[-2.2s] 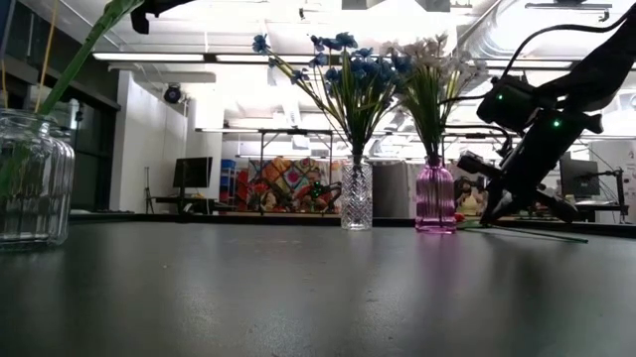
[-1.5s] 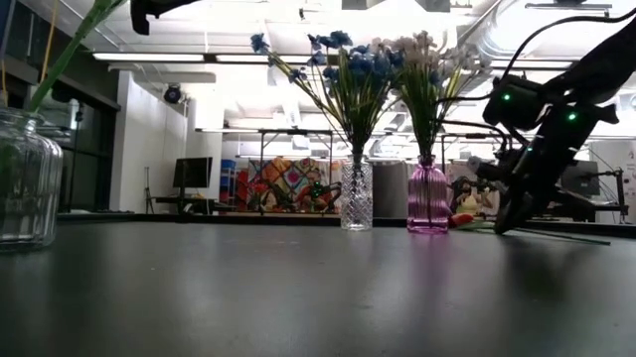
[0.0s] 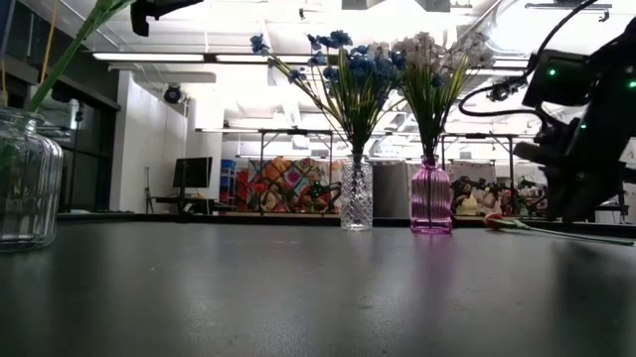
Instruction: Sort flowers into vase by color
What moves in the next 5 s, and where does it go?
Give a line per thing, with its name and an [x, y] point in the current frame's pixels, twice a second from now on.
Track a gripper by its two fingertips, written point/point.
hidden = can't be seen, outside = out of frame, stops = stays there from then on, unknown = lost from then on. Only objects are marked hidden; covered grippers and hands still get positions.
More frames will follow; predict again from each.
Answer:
red tulip with green stem: [539, 229] [539, 229] [539, 229] [540, 220] [520, 197] [392, 43] hidden hidden hidden hidden hidden
right gripper: [550, 221]/[566, 226] [527, 221]/[553, 225] [536, 234]/[549, 235] [580, 214]/[590, 215] [610, 180]/[620, 181] outside outside outside outside outside outside

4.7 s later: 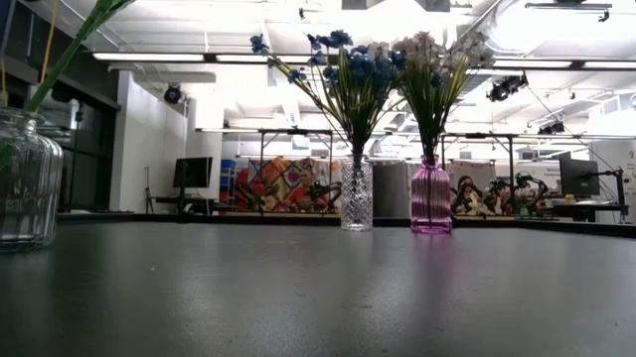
red tulip with green stem: hidden hidden hidden [4, 20] [25, 48] [24, 49] [23, 51] [22, 52] [22, 52] [17, 48] [17, 49]

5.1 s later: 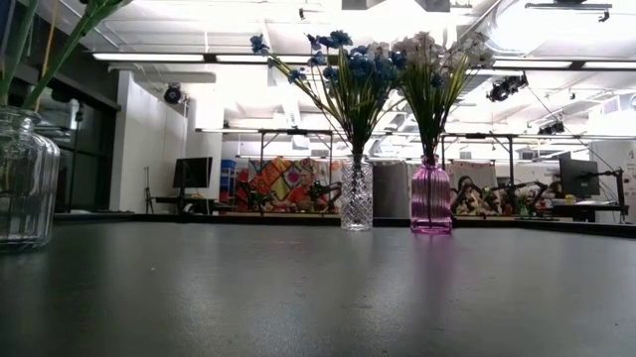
left gripper: outside outside outside outside outside [205, 25]/[204, 20] [197, 33]/[196, 28] [187, 43]/[186, 38] [179, 53]/[178, 48] [180, 60]/[179, 56] [165, 47]/[164, 42]
right gripper: outside outside outside outside outside outside outside outside [476, 9]/[477, 15] [493, 46]/[492, 53] [498, 121]/[497, 126]

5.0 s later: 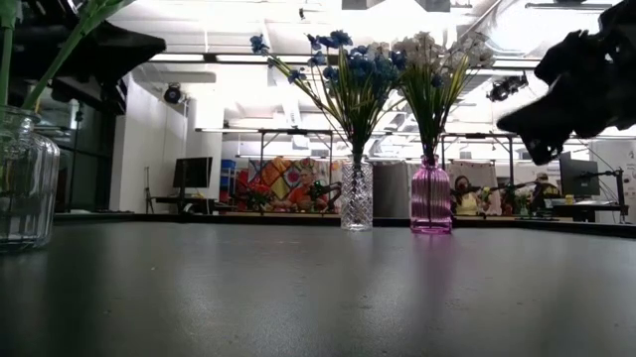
right gripper: [498, 121]/[497, 126] [510, 108]/[510, 113] [513, 58]/[511, 64] [512, 61]/[510, 67] stops

